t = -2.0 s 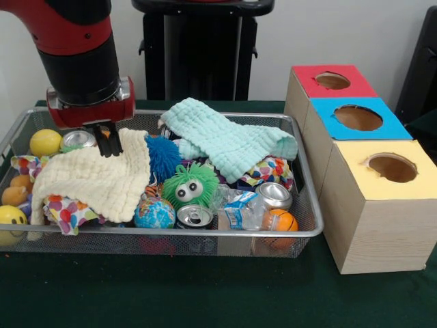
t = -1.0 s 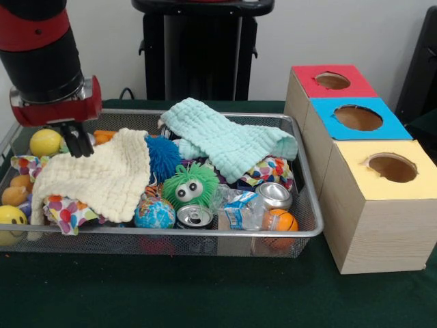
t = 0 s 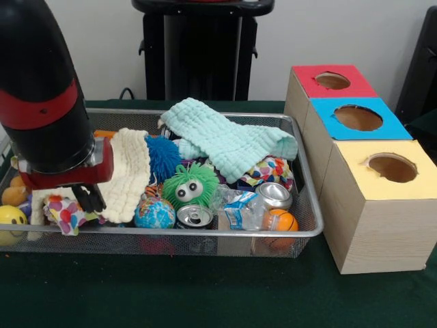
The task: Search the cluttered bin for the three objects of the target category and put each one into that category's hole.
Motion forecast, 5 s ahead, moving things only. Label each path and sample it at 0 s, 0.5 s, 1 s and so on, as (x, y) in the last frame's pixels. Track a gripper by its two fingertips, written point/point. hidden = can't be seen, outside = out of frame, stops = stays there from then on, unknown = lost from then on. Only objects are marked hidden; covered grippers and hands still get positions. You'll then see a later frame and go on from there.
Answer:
crumpled polka-dot paper: (74, 207) (73, 207) (74, 206) (74, 206) (74, 206) (74, 206) (74, 207) (75, 214) (76, 217) (76, 217) (79, 208)
gripper: (91, 214)/(91, 214) (58, 226)/(58, 226) (23, 216)/(23, 216) (18, 185)/(18, 185) (22, 183)/(22, 183) (34, 187)/(34, 187) (56, 204)/(56, 204) (57, 221)/(57, 221) (67, 227)/(41, 228) (68, 227)/(38, 228) (84, 206)/(54, 208)

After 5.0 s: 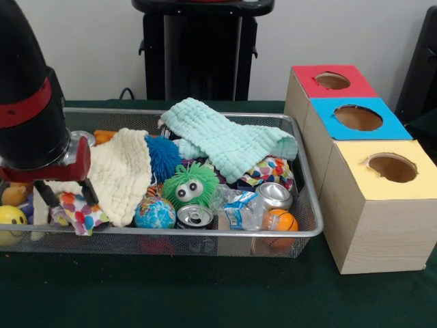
crumpled polka-dot paper: (79, 208) (79, 203) (76, 200) (69, 194) (61, 178) (57, 146) (61, 119) (81, 114) (99, 116) (109, 117) (117, 115)
cream cloth: (100, 178) (100, 175) (98, 173) (96, 171) (94, 169) (94, 180) (89, 186) stops
gripper: (77, 215)/(47, 216) (90, 194)/(61, 196) (69, 187)/(69, 187) (62, 187)/(62, 187) (52, 168)/(52, 168) (44, 119)/(44, 119) (45, 87)/(45, 87) (65, 79)/(65, 79) (87, 86)/(87, 86) (100, 87)/(100, 87) (106, 85)/(106, 85)

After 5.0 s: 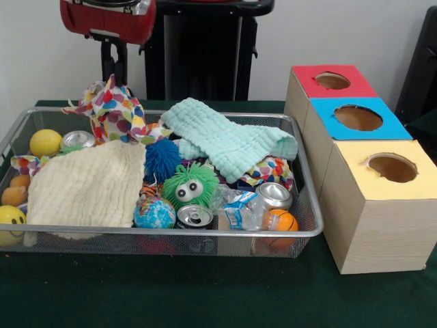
crumpled polka-dot paper: (117, 115) (135, 113) (154, 113) (181, 121) (204, 129) (234, 128) (264, 122) (287, 118) (312, 114) (331, 109) (336, 107)
gripper: (109, 85)/(109, 85) (128, 84)/(128, 84) (152, 83)/(152, 83) (177, 91)/(177, 91) (200, 101)/(200, 101) (239, 100)/(239, 100) (268, 92)/(268, 92) (288, 89)/(288, 89) (320, 84)/(320, 84) (352, 81)/(352, 81) (354, 82)/(354, 82)

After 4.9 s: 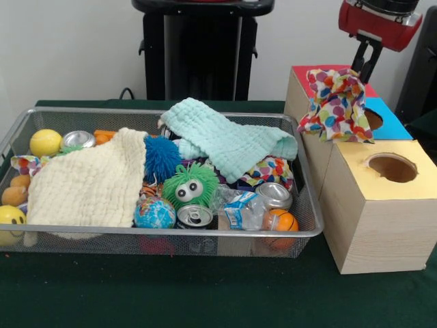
crumpled polka-dot paper: (336, 107) (335, 107) (347, 87) (376, 73) (369, 91) (351, 108) (353, 114) (362, 116) (392, 127) (417, 129) (419, 131)
gripper: (354, 81)/(354, 81) (350, 81)/(350, 81) (361, 55)/(361, 55) (387, 40)/(387, 40) (379, 57)/(379, 57) (357, 79)/(357, 79) (368, 90)/(368, 90) (385, 95)/(385, 95) (407, 102)/(407, 102) outside outside

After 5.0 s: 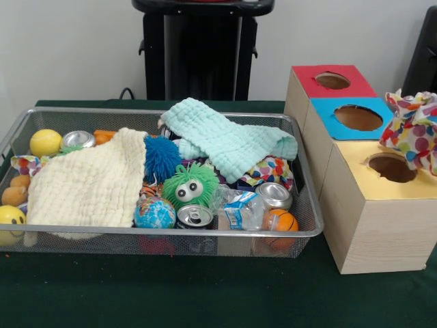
crumpled polka-dot paper: (419, 131) (412, 143) (398, 154) (377, 160) (372, 165) (384, 165) (397, 157) (391, 161) (386, 165) (386, 164) (392, 155)
gripper: outside (433, 116)/(433, 116) (394, 127)/(394, 127) (354, 135)/(354, 135) (338, 151)/(338, 151) (359, 158)/(359, 158) (384, 141)/(384, 141) (387, 128)/(387, 128) (360, 162)/(360, 162) (359, 164)/(359, 164) (377, 150)/(377, 150)

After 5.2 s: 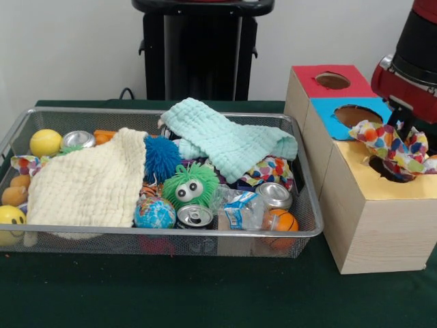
crumpled polka-dot paper: (395, 150) (395, 156) (399, 169) (400, 177) stops
gripper: (384, 147)/(384, 147) (385, 156)/(385, 156) (380, 186)/(380, 186) (379, 203)/(379, 203) (380, 209)/(380, 209) (381, 210)/(381, 210) (382, 211)/(379, 209) (382, 211)/(379, 209) (382, 210)/(378, 209) (378, 209)/(378, 209) (378, 208)/(378, 208)

